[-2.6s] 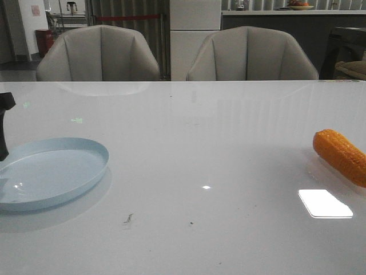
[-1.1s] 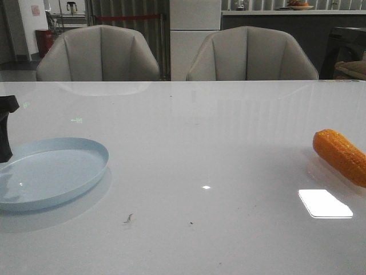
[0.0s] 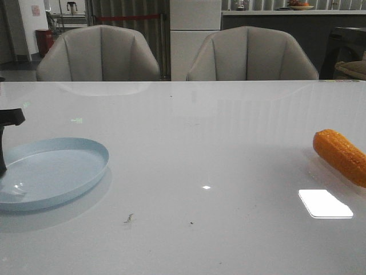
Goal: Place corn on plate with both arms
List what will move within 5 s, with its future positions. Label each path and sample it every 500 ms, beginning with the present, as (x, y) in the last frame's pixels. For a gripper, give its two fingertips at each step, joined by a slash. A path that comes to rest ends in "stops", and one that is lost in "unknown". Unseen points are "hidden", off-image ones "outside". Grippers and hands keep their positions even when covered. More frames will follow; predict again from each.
light blue plate: (44, 174) (53, 163) (86, 108) (146, 109) (171, 145) (168, 167) (167, 172) stops
robot's left gripper: outside outside (18, 97)/(25, 95) (99, 99)/(105, 96) (117, 159)/(123, 158) (112, 159)/(125, 158) (114, 135)/(136, 135) (61, 19)/(85, 24) outside outside outside
robot's right gripper: outside outside outside outside outside outside outside outside outside outside (360, 54)/outside

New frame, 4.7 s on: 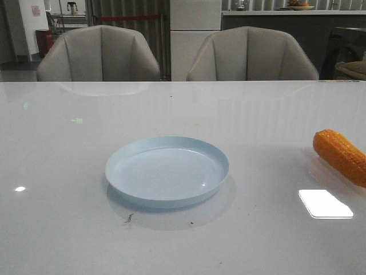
orange corn cob: (344, 159) (344, 159) (344, 159) (346, 158) (304, 144) (250, 125) (195, 107) (185, 146) (181, 163) stops
robot's right gripper: outside (340, 80)/outside (327, 142)/(358, 141) (329, 164)/(363, 162) (327, 163)/(358, 161) (269, 100)/(294, 99) (174, 111)/(200, 107) (160, 170)/(187, 162) (154, 157)/(185, 149) outside outside

